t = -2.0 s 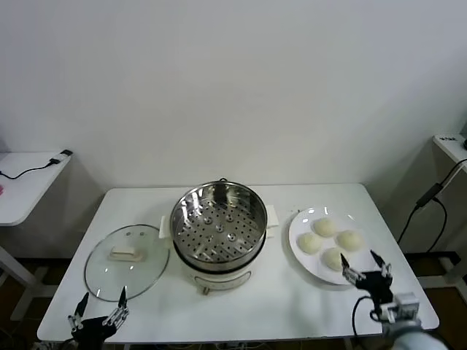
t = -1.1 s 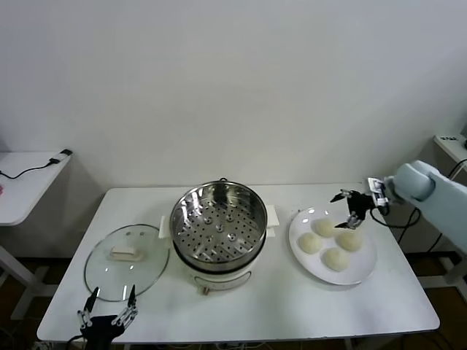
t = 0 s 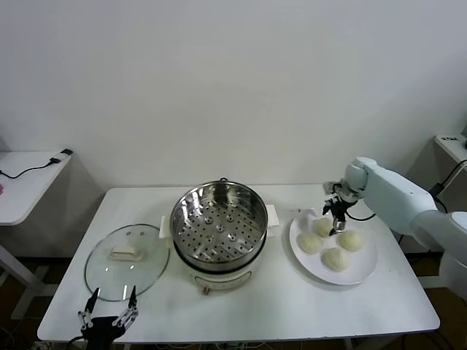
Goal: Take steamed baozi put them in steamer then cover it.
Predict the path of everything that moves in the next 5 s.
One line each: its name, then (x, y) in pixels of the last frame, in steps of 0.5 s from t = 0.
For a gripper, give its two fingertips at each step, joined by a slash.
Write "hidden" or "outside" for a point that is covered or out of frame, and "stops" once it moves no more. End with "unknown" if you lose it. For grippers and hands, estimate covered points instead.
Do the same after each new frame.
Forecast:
white baozi: (325, 227) (325, 226) (292, 190) (260, 178) (231, 199) (219, 209) stops
white baozi: (310, 243) (310, 243) (310, 243) (310, 243) (310, 243) (310, 243) (310, 243) (310, 243) (310, 243) (310, 243) (307, 228)
robot's left gripper: (101, 287)/(135, 285) (100, 288)/(135, 286) (100, 285)/(136, 282) (97, 281)/(133, 279) (97, 281)/(133, 279) stops
robot's right gripper: (325, 216)/(330, 236) (326, 217)/(330, 232) (300, 173)/(308, 189) (226, 185)/(246, 195) (212, 201)/(232, 205) (208, 205)/(231, 210) (243, 177)/(268, 192) (309, 206)/(320, 231) (314, 226)/(318, 250) (313, 233)/(315, 251) (309, 212)/(311, 230)

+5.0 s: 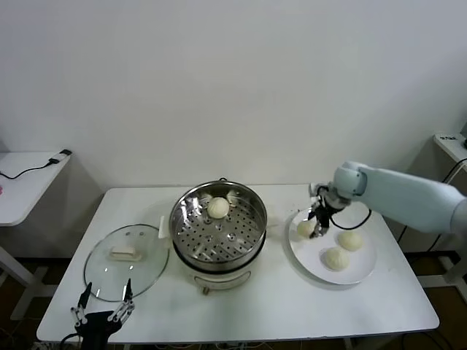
white baozi: (307, 228) (267, 177) (205, 199) (196, 223) (197, 227) stops
white baozi: (336, 259) (336, 259) (336, 259) (336, 259) (336, 259) (336, 259) (336, 259) (335, 259) (335, 257) (326, 234) (280, 207)
robot's right gripper: (309, 212)/(311, 230) (255, 167)/(256, 187) (204, 194)/(205, 216) (201, 216)/(201, 237) (221, 195)/(224, 221) (316, 202)/(324, 228) (337, 235)/(345, 260) (335, 244)/(342, 269) (335, 246)/(340, 267) (329, 230)/(336, 249) (257, 179)/(274, 198)

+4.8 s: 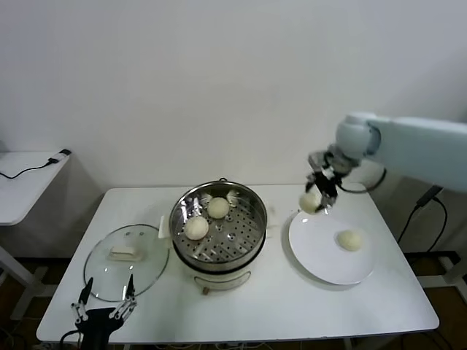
white baozi: (311, 203) (233, 214) (220, 248) (219, 249) stops
white baozi: (350, 240) (350, 240) (350, 240) (350, 240) (350, 240) (350, 240) (350, 240) (350, 239) (330, 212) (275, 181) (249, 206)
robot's right gripper: (297, 184)/(308, 204) (219, 215)/(244, 225) (209, 244)/(233, 247) (204, 236)/(235, 241) (289, 174)/(311, 194) (349, 205)/(360, 228) (354, 227)/(361, 250) (350, 231)/(355, 250) (340, 207)/(344, 225) (271, 169)/(274, 190) (246, 203)/(249, 225)

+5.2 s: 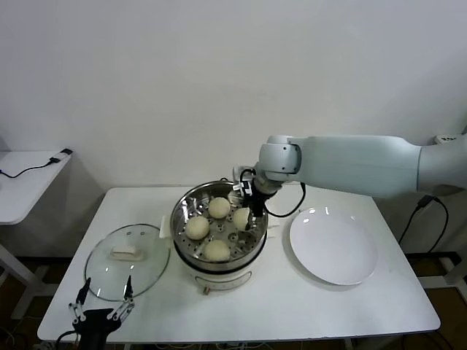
robot's left gripper: (92, 277)/(130, 275) (92, 277)/(130, 275) (94, 274)/(132, 273) (88, 263)/(126, 261) (89, 256)/(127, 255) (78, 255)/(117, 259) (101, 252)/(120, 265) (110, 248)/(121, 262) (113, 240)/(120, 254) (118, 239)/(122, 249) (120, 244)/(120, 245)
robot's right gripper: (248, 210)/(250, 231) (246, 209)/(250, 235) (245, 173)/(243, 199) (287, 134)/(270, 154) (335, 169)/(311, 180) (346, 248)/(322, 253) (357, 256)/(331, 259) (362, 259)/(335, 260) (364, 260)/(337, 261) (364, 263)/(337, 263) (361, 264)/(334, 264)

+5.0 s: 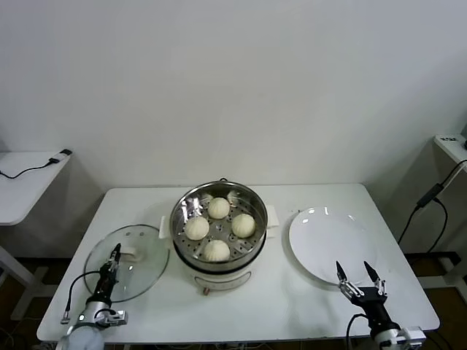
glass lid with white handle: (127, 262) (108, 257) (101, 229) (140, 219) (182, 219) (217, 220) stops
robot's left gripper: (120, 244)/(120, 245) (100, 236)/(101, 238) (87, 207)/(89, 209) (129, 191)/(131, 192) (179, 190)/(180, 192) (207, 193)/(208, 195) (210, 196)/(211, 197) (212, 196)/(212, 198) (211, 197)/(211, 201) (206, 192)/(212, 209) (187, 199)/(205, 219)
robot's right gripper: (361, 264)/(334, 264) (361, 262)/(333, 263) (362, 259)/(334, 261) (363, 259)/(334, 262) (364, 263)/(335, 265) (370, 266)/(341, 267) (373, 266)/(343, 267) (374, 265)/(344, 266) (373, 265)/(343, 265) (370, 264)/(341, 265) (366, 263)/(337, 264)

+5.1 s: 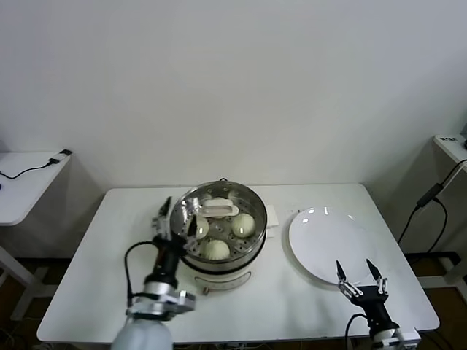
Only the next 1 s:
robot's left gripper: (174, 198)/(198, 216) (101, 224)/(136, 228) (103, 253)/(135, 252)

